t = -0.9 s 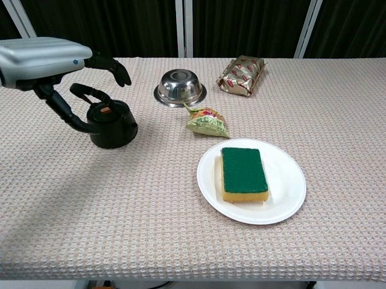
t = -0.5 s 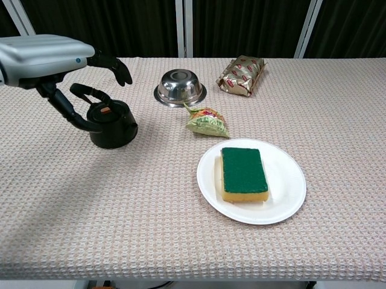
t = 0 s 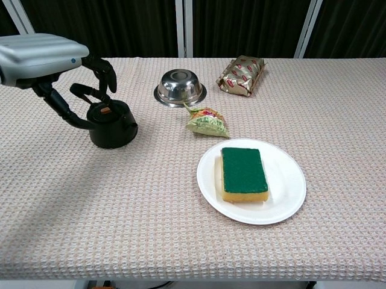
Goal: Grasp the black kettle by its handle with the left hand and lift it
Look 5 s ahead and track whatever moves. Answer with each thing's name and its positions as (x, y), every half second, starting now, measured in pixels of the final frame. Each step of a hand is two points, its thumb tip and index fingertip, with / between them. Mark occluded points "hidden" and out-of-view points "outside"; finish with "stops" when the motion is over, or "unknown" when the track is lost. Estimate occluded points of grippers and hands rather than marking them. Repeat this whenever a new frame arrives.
black kettle: (110, 120) (110, 121) (109, 122) (109, 123) (109, 123) (109, 124) (105, 125) (98, 127) (96, 121) (93, 119) (92, 119)
silver and black robot hand: (97, 127)/(114, 92) (93, 137)/(110, 107) (90, 141)/(108, 116) (87, 144)/(103, 121) (84, 147)/(96, 124) (82, 152)/(89, 128) (79, 154)/(79, 130) (85, 144)/(66, 117) (105, 122)/(69, 96) (115, 111)/(70, 85) (117, 104)/(70, 83)

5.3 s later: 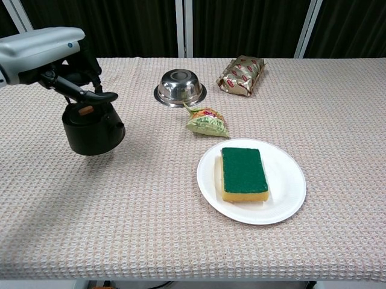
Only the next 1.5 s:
black kettle: (92, 119) (91, 117) (92, 114) (86, 98)
silver and black robot hand: (118, 95)/(70, 82) (116, 88)/(69, 81) (115, 83)/(70, 79) (115, 78)/(72, 69)

